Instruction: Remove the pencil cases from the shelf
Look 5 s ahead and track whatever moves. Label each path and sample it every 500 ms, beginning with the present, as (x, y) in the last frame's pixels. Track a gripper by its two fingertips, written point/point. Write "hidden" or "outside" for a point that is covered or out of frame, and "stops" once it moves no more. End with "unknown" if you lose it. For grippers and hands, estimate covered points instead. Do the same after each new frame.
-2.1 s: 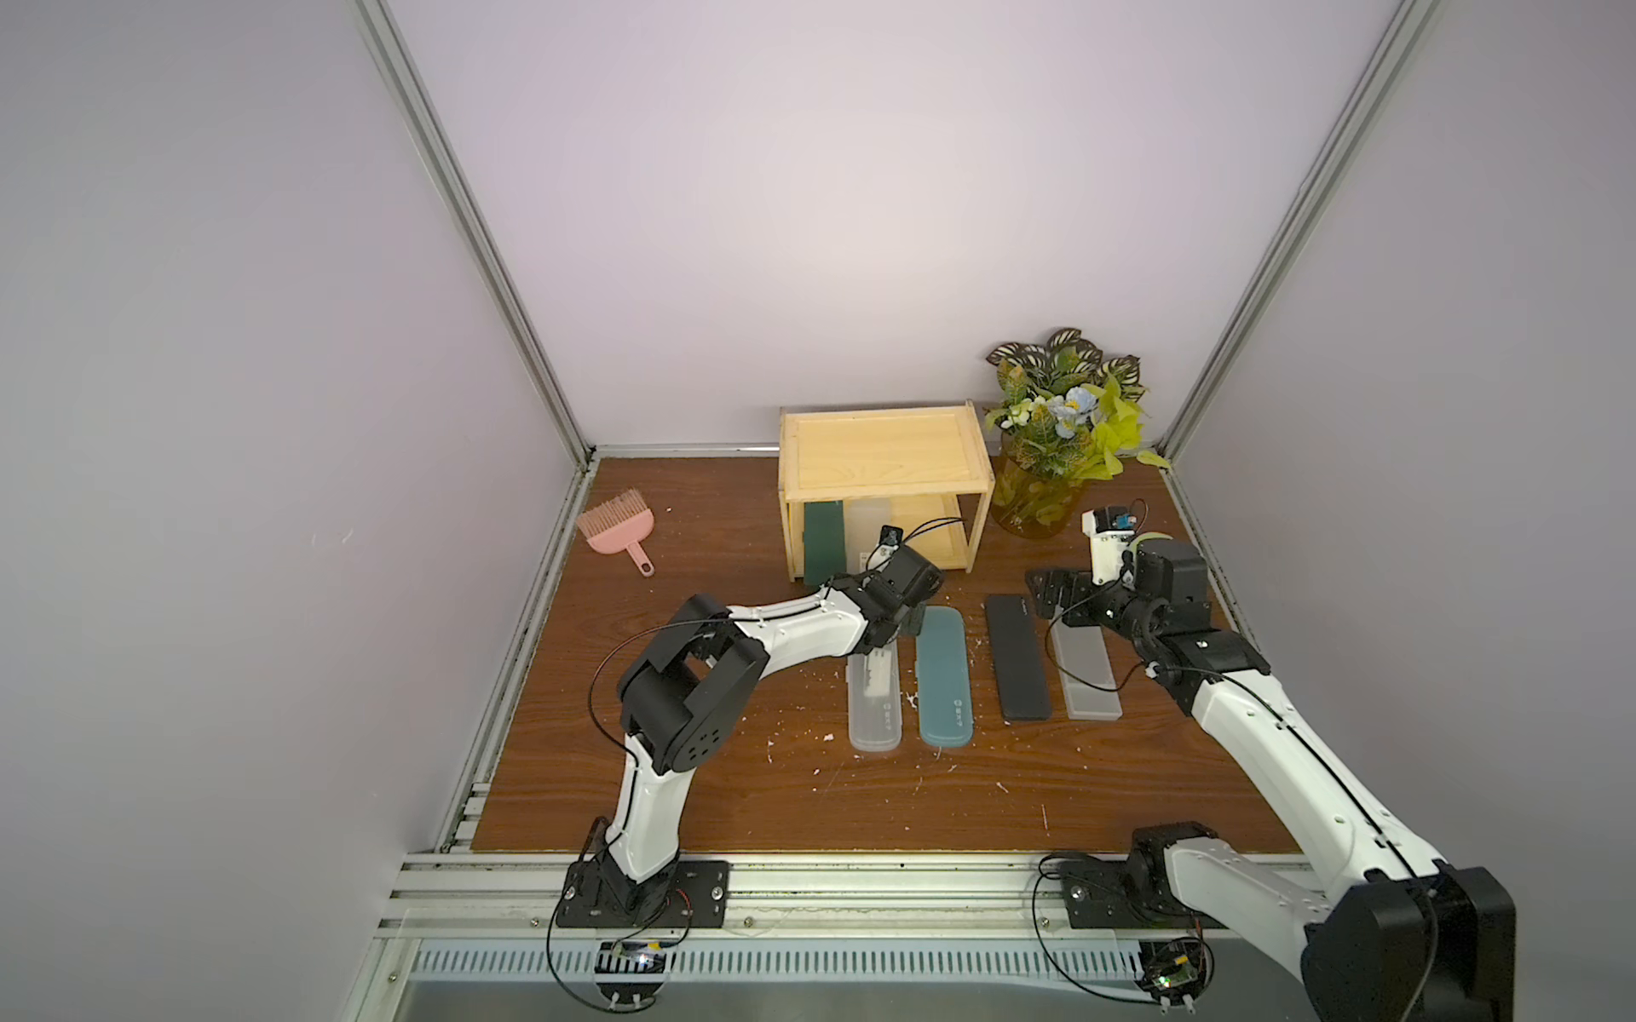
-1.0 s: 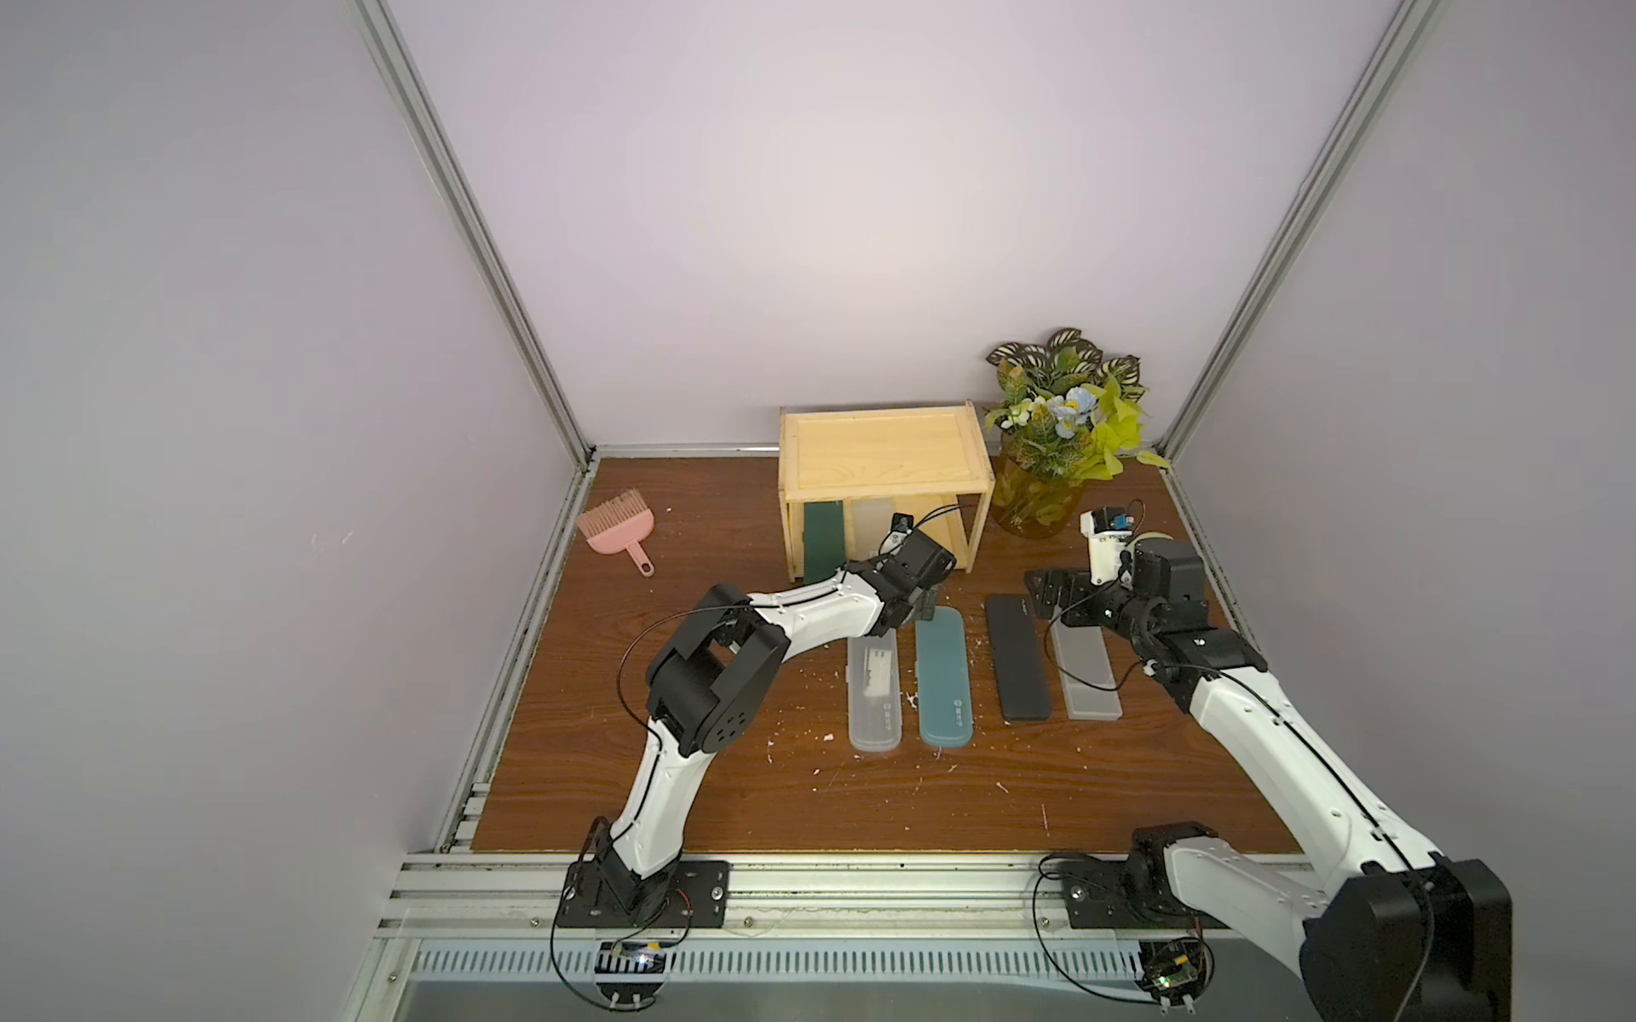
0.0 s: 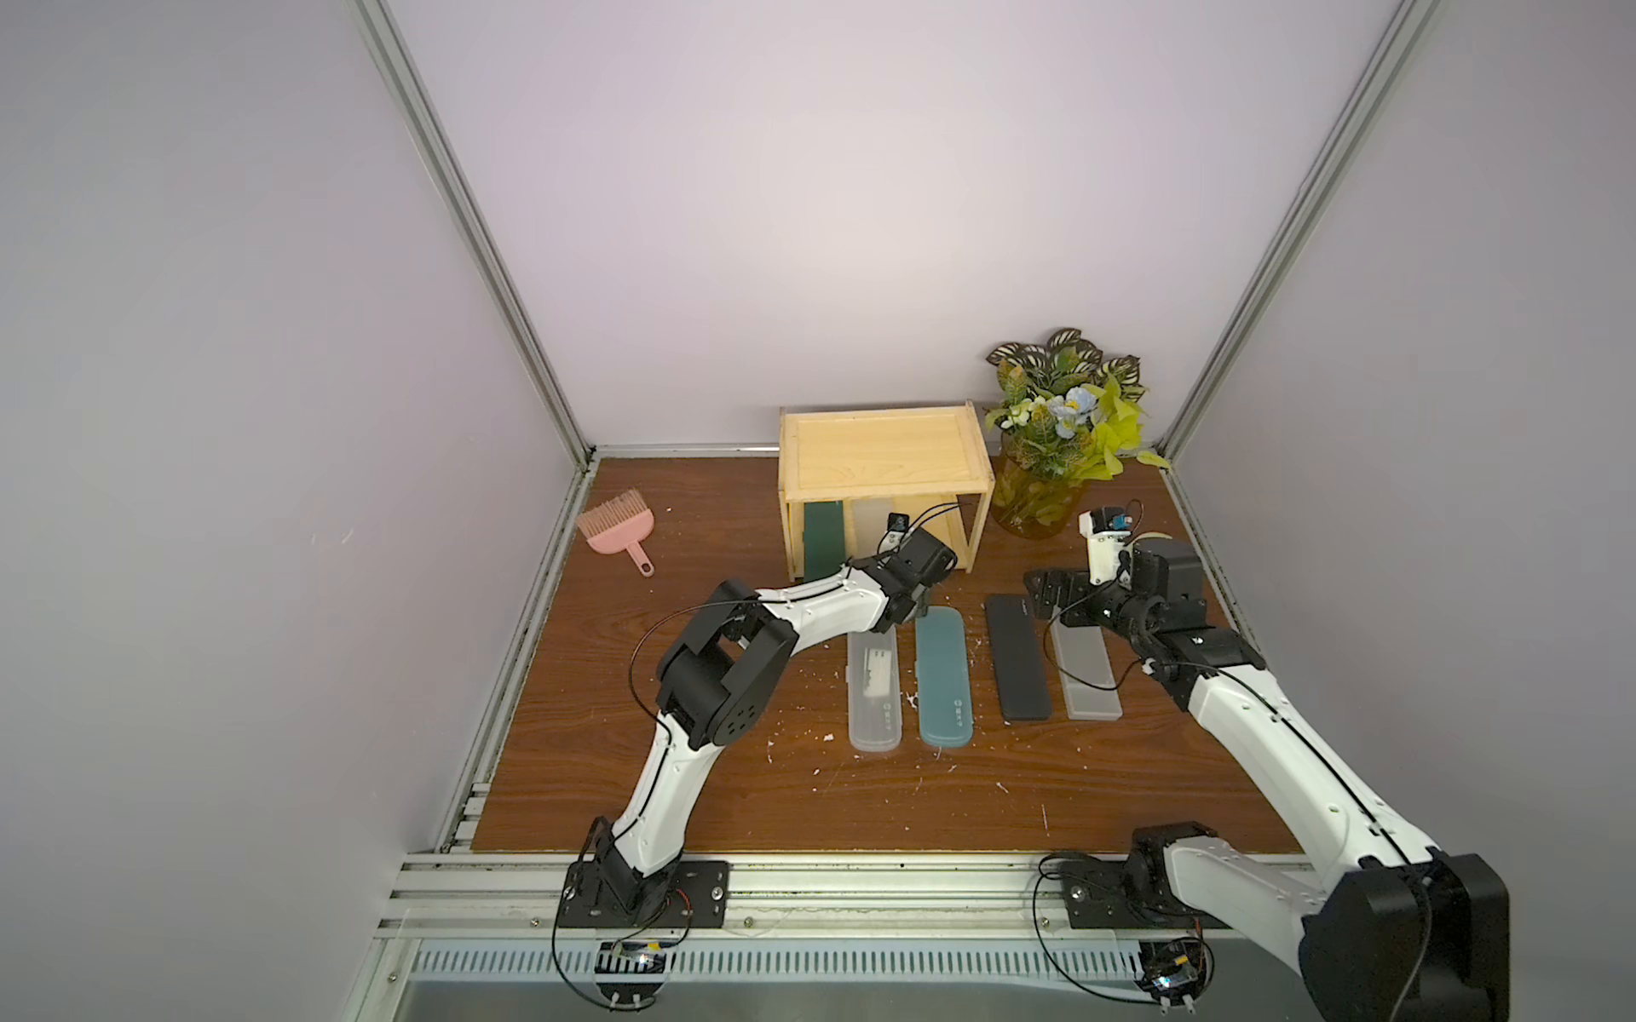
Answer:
translucent rectangular pencil case: (869, 529) (873, 523) (878, 530) (870, 565) (823, 631) (777, 690) (796, 681) stops
robot's left gripper: (866, 582)/(911, 586) (869, 583)/(907, 585) (874, 561)/(914, 563) (854, 620)/(896, 625) (807, 695)/(853, 698) (766, 753)/(811, 752) (779, 748)/(823, 751) (784, 733)/(829, 738) (779, 729)/(839, 737) (808, 653)/(874, 661) (808, 597)/(866, 605)

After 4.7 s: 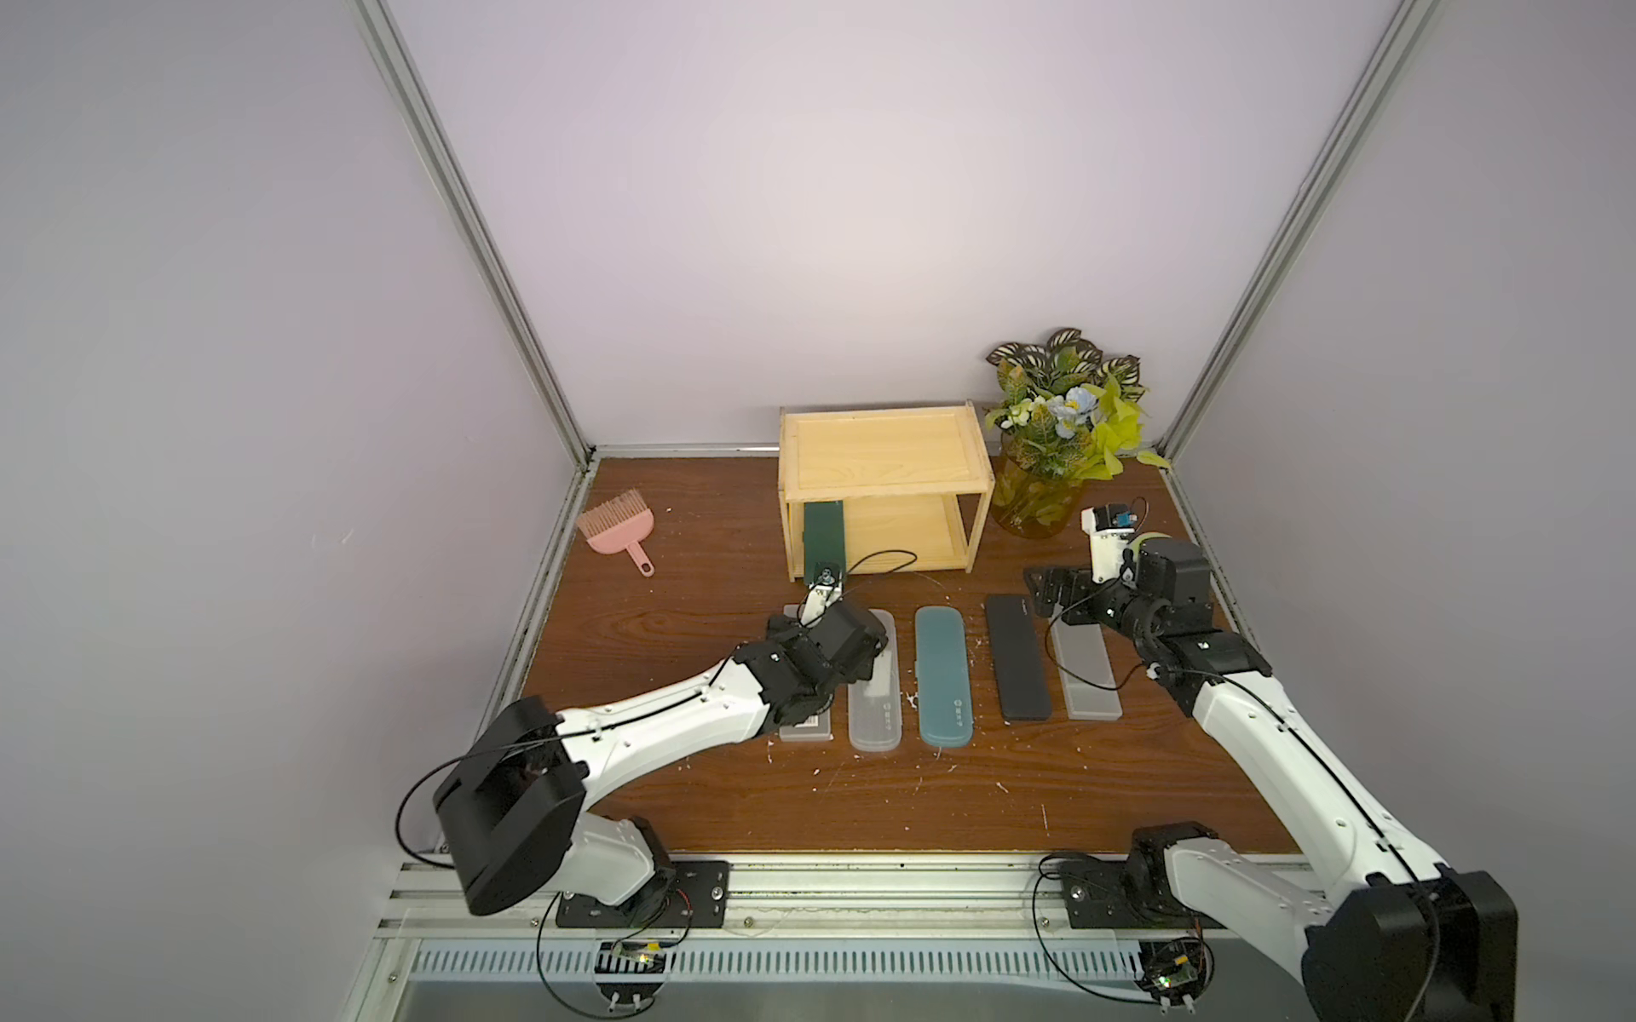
dark green pencil case: (823, 537) (823, 537) (823, 537) (823, 537) (825, 537) (823, 547) (819, 562) (816, 576) (821, 560) (826, 544) (826, 538)
robot's left gripper: (798, 626)/(861, 632) (821, 587)/(879, 596) (807, 581)/(864, 587) (807, 574)/(862, 579) (810, 572)/(853, 576) (812, 573)/(848, 577) (802, 564)/(844, 567) (791, 597)/(834, 600) (799, 588)/(840, 590) (808, 577)/(850, 579) (811, 556)/(862, 558)

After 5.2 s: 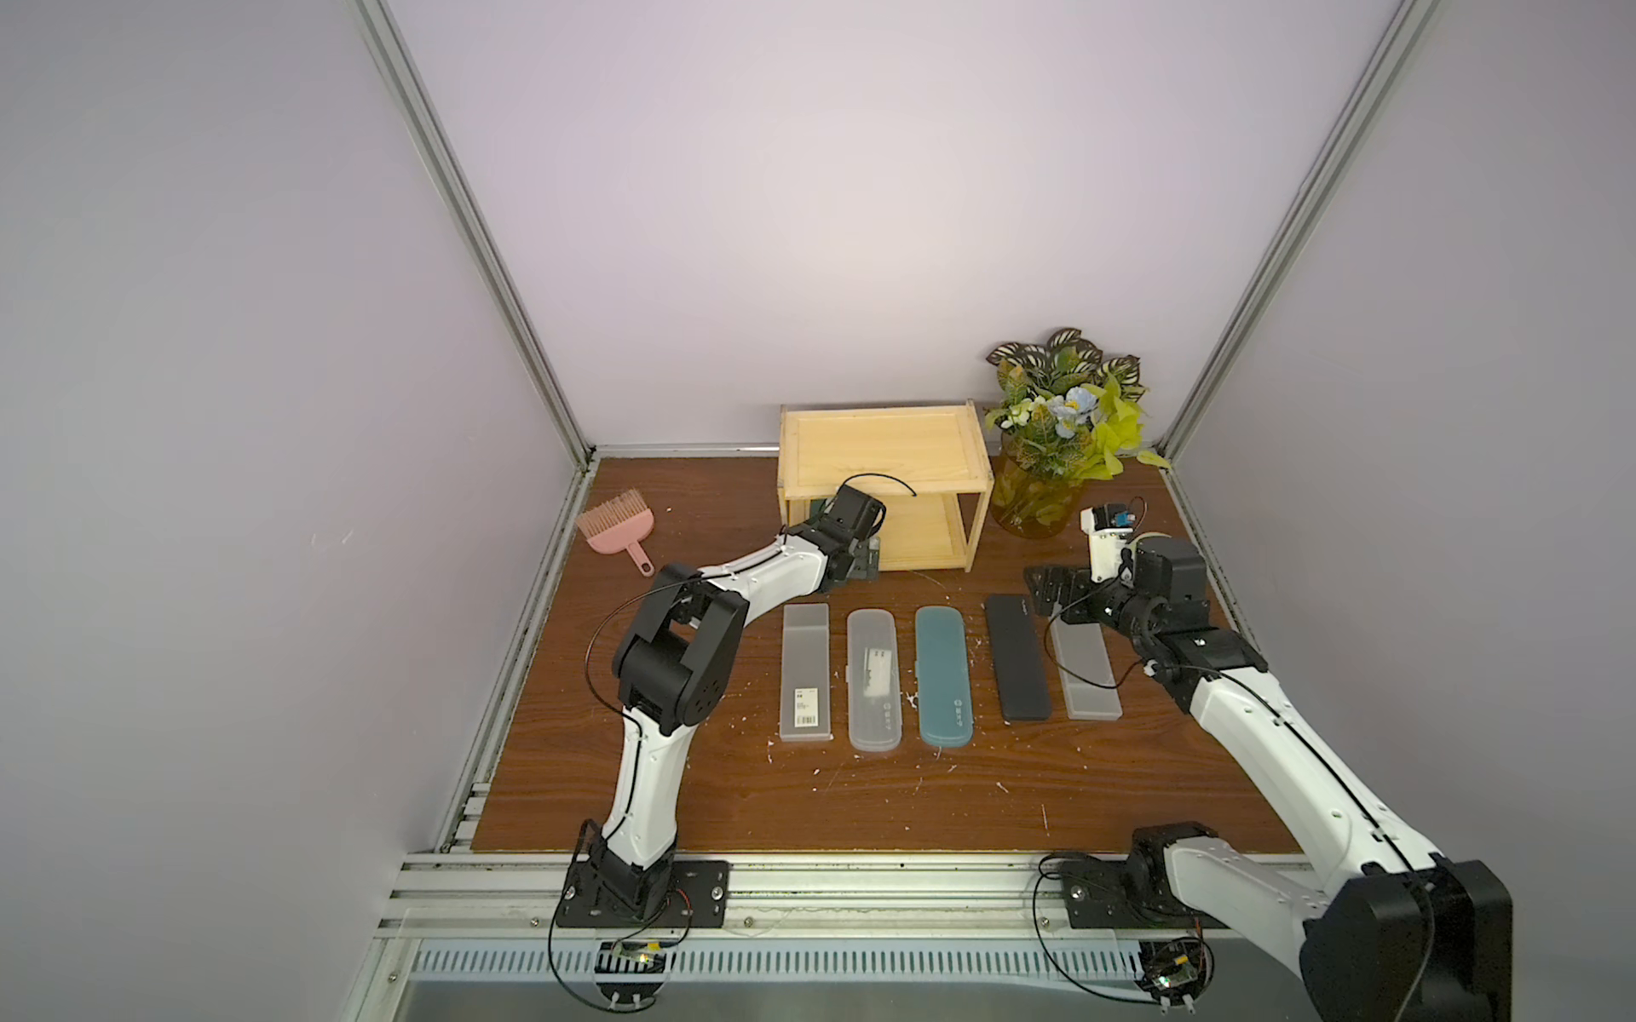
dark green pencil case: (826, 534) (826, 531) (818, 537) (813, 543) (813, 555) (813, 545) (815, 554) (823, 559) (827, 568) (811, 585) (768, 617)
robot's left gripper: (812, 551)/(863, 553) (820, 554)/(845, 554) (806, 565)/(838, 565) (800, 568)/(835, 569) (800, 582)/(833, 583) (808, 547)/(840, 548) (805, 568)/(838, 571) (811, 579)/(844, 583) (808, 583)/(842, 587) (797, 597)/(832, 601) (759, 640)/(796, 642)

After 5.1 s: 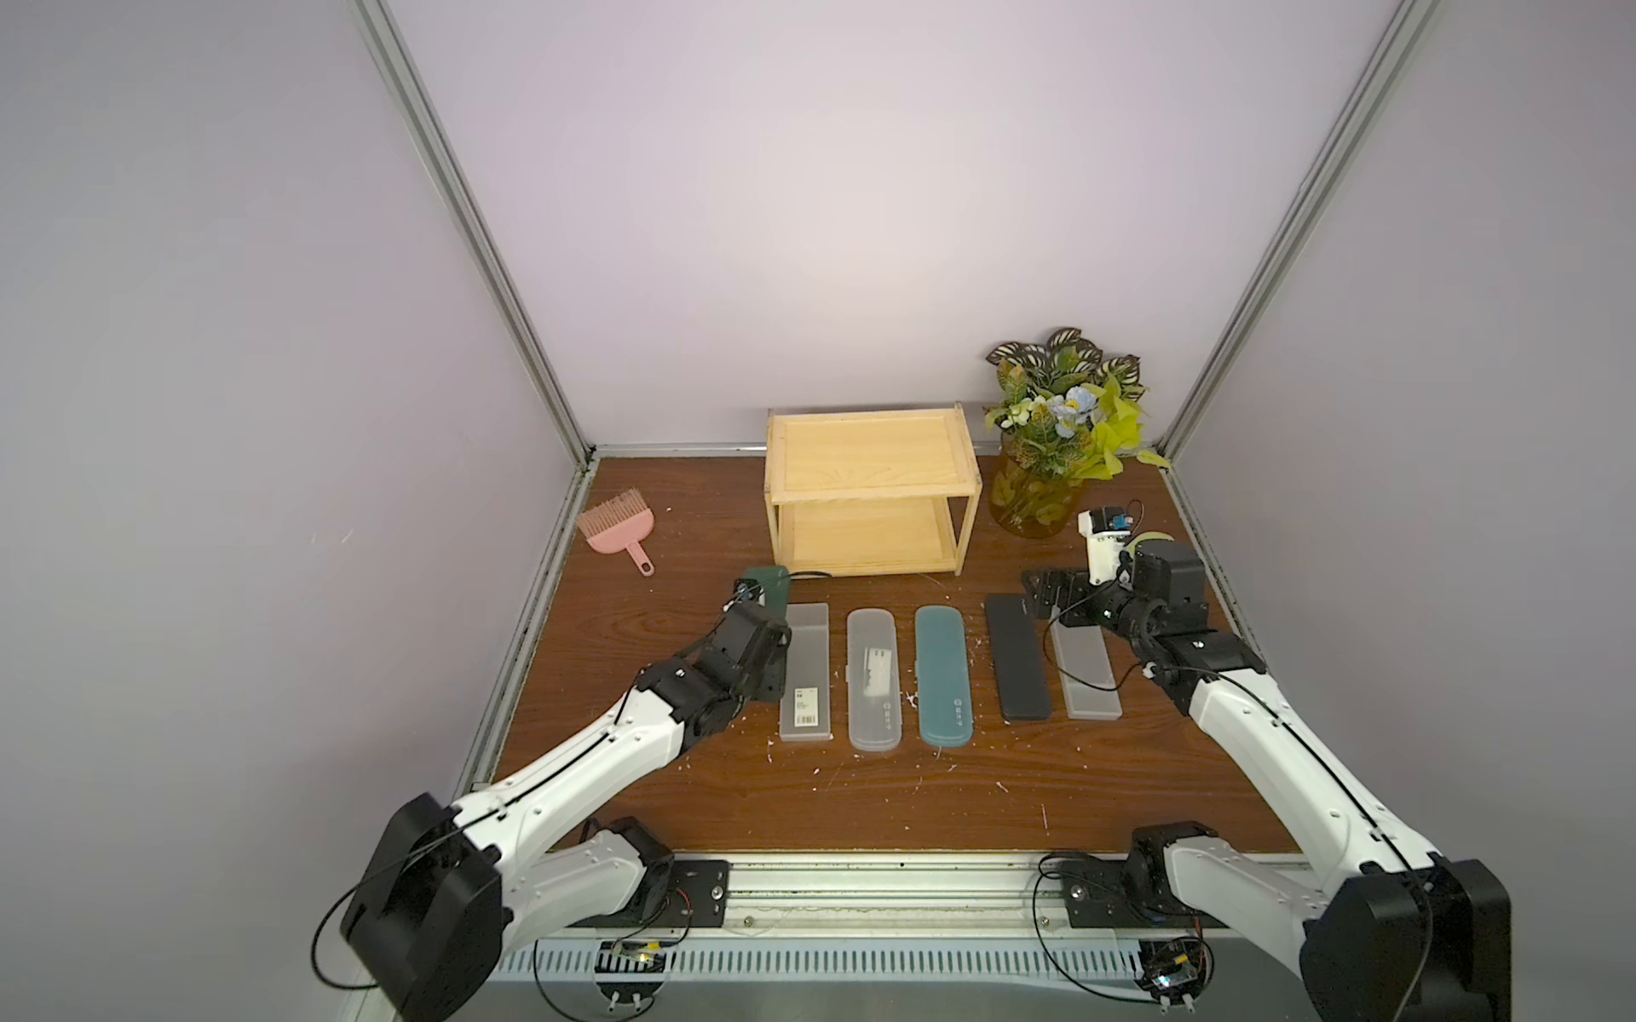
dark green pencil case: (759, 623) (722, 650) (723, 666) stops
robot's left gripper: (744, 655)/(782, 656) (709, 681)/(748, 676) (711, 696)/(749, 693) (715, 702)/(753, 698) (705, 702)/(764, 696) (705, 609)/(769, 600) (641, 594)/(704, 584) stops
robot's right gripper: (1025, 576)/(1079, 573) (1024, 576)/(1078, 574) (1023, 577)/(1076, 574) (1023, 577)/(1076, 574) (1022, 577)/(1076, 574) (1027, 575)/(1081, 572) (1054, 553)/(1116, 555) (1072, 563)/(1139, 564) (1062, 597)/(1126, 595) (1058, 615)/(1119, 611) (1062, 596)/(1125, 594)

